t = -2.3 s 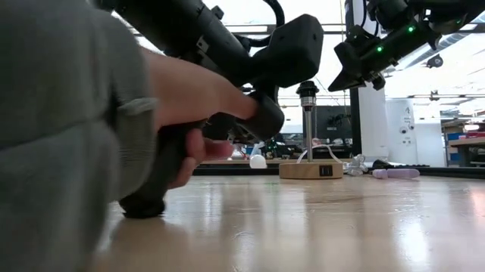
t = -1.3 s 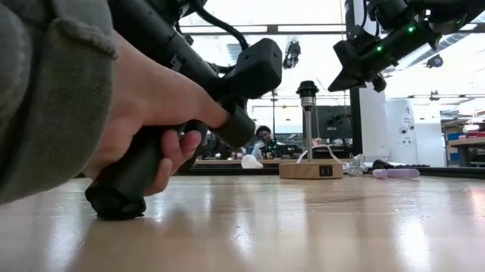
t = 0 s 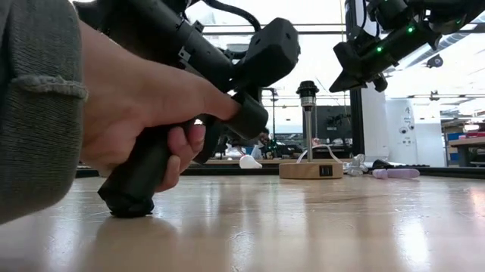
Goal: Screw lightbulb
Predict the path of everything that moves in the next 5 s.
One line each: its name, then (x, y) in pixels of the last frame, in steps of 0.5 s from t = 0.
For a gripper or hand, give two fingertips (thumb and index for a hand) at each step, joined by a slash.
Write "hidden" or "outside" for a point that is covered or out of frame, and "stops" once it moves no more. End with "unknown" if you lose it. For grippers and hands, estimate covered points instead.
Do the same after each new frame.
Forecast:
white light bulb: (249, 162) (252, 162) (257, 162) hidden hidden (259, 162) (267, 162) (267, 162) (257, 162) (258, 162) (270, 162)
hand on the left: (244, 113)/(204, 131) (230, 121)/(189, 128) (223, 124)/(187, 130) (228, 124)/(209, 141) (241, 123)/(243, 156) (252, 122)/(260, 161) (261, 120)/(262, 150) (247, 90)/(235, 115) (218, 43)/(191, 70) (206, 66)/(175, 82) (197, 109)/(166, 121)
robot's left gripper: (252, 145)/(257, 142) (247, 151)/(250, 149) (248, 150)/(251, 148) (250, 144)/(251, 144) (246, 146)/(249, 144) (248, 154)/(252, 151) (250, 154)/(253, 151) (253, 153)/(257, 150) (258, 121)/(261, 119) (247, 135)/(250, 134) (242, 145)/(245, 145)
robot's right gripper: (330, 90)/(331, 90) (331, 90)/(331, 91) (331, 91)/(331, 91) (331, 91)/(331, 91) (331, 91)/(331, 91) (329, 90)/(330, 90) (329, 90)/(330, 90) (330, 91)/(330, 91) (314, 77)/(315, 77) (297, 95)/(297, 95) (284, 116)/(284, 116)

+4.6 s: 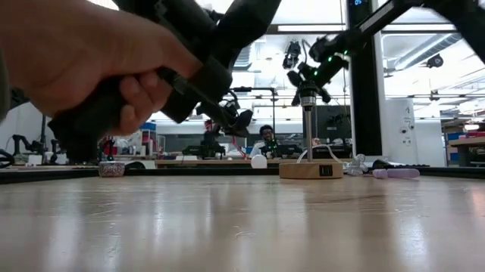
white light bulb: (259, 162) (273, 162) (266, 162) (257, 162) (264, 162) (265, 162) (261, 161) (249, 162) (236, 164) (270, 161) (283, 163)
hand on the left: (205, 74)/(173, 88) (196, 118)/(164, 129) (214, 113)/(186, 127) (209, 113)/(196, 138) (199, 110)/(206, 141) (199, 110)/(207, 141) (199, 110)/(207, 141) (144, 108)/(157, 144) (88, 106)/(106, 147) (101, 182)/(139, 198) (141, 169)/(168, 181)
hand on the right: outside (406, 22)/(443, 36) (405, 71)/(442, 86) (403, 92)/(426, 116) (377, 105)/(395, 137) (378, 114)/(395, 146) (392, 101)/(402, 132) (404, 60)/(422, 81) (415, 18)/(443, 30) outside outside
robot's left gripper: (247, 135)/(250, 134) (247, 146)/(250, 145) (252, 140)/(255, 140) (249, 140)/(251, 139) (250, 139)/(250, 139) (250, 139)/(250, 139) (250, 139)/(250, 139) (250, 139)/(250, 139) (240, 152)/(240, 152) (247, 166)/(247, 166) (251, 162)/(251, 162)
robot's right gripper: (294, 98)/(294, 99) (282, 121)/(283, 121) (283, 138)/(283, 139) (279, 147)/(280, 147) (267, 149)/(268, 150) (266, 153)/(266, 153) (266, 151)/(266, 151) (264, 148)/(264, 148) (277, 131)/(277, 131) (278, 94)/(278, 94) (293, 113)/(293, 113)

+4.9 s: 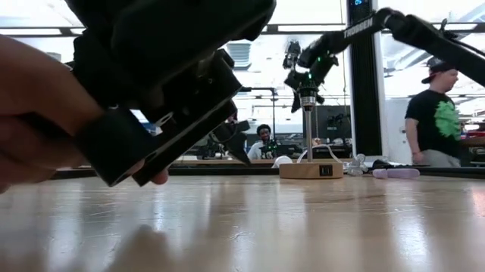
white light bulb: (283, 163) (283, 163) (274, 153) (264, 144) (255, 134) (254, 149) (253, 162) (258, 163) (267, 161) (277, 161) (283, 161)
hand on the left: (136, 165)/(162, 179) (160, 181)/(190, 190) outside outside outside outside outside outside (141, 164)/(183, 194) (169, 174)/(224, 193) (206, 160)/(237, 149)
hand on the right: outside outside outside outside outside outside outside outside (472, 94)/(459, 142) (472, 139)/(425, 147) outside
robot's left gripper: (250, 163)/(250, 163) (257, 161)/(257, 161) (265, 159)/(265, 159) (265, 159)/(265, 159) (269, 104)/(269, 104) (237, 34)/(237, 34) (231, 81)/(231, 81) (245, 143)/(245, 143) (254, 169)/(254, 169) (261, 167)/(261, 167) (272, 164)/(272, 164)
robot's right gripper: (290, 104)/(290, 104) (295, 156)/(295, 156) (288, 166)/(288, 166) (279, 165)/(279, 165) (272, 153)/(272, 153) (295, 22)/(295, 22) (276, 54)/(276, 54) (273, 109)/(273, 109) (281, 153)/(281, 153) (278, 163)/(278, 163) (281, 167)/(281, 167)

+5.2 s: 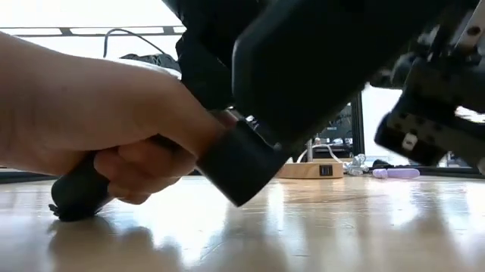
white light bulb: (285, 160) (281, 136) (272, 141) (261, 154) (258, 162) (261, 165) (264, 165) (265, 165) (260, 165) (261, 166) (266, 166)
hand on the left: (230, 147)/(236, 119) (202, 30)/(278, 45) outside outside outside outside outside outside outside outside outside
robot's left gripper: (276, 161)/(276, 161) (281, 141)/(281, 141) (268, 126)/(268, 126) (234, 133)/(234, 133) (222, 115)/(222, 115) (204, 46)/(204, 46) (181, 27)/(181, 27) (201, 16)/(201, 16) outside (132, 15)/(132, 15) (134, 17)/(134, 17)
robot's right gripper: (280, 166)/(280, 166) (278, 136)/(278, 136) (283, 134)/(283, 134) (293, 139)/(293, 139) (300, 82)/(300, 82) outside outside outside outside outside outside

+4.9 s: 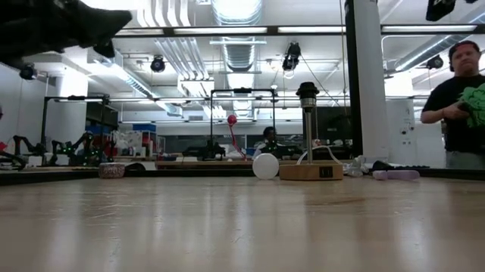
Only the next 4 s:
black and white tower fan: (368, 76) (368, 76) (368, 76) (368, 76) (367, 76) (366, 77) (332, 79) (287, 80) (254, 81)
robot's left gripper: (142, 23)/(142, 23) (122, 36)/(122, 36) (129, 54)/(129, 54) (133, 65)/(133, 65) (138, 86)/(138, 86) (139, 105)/(139, 105) (138, 120)/(138, 120) (136, 132)/(136, 132) (134, 140)/(134, 140)
robot's right gripper: outside outside (403, 17)/(403, 17) (432, 33)/(432, 33) (411, 42)/(411, 42) stops

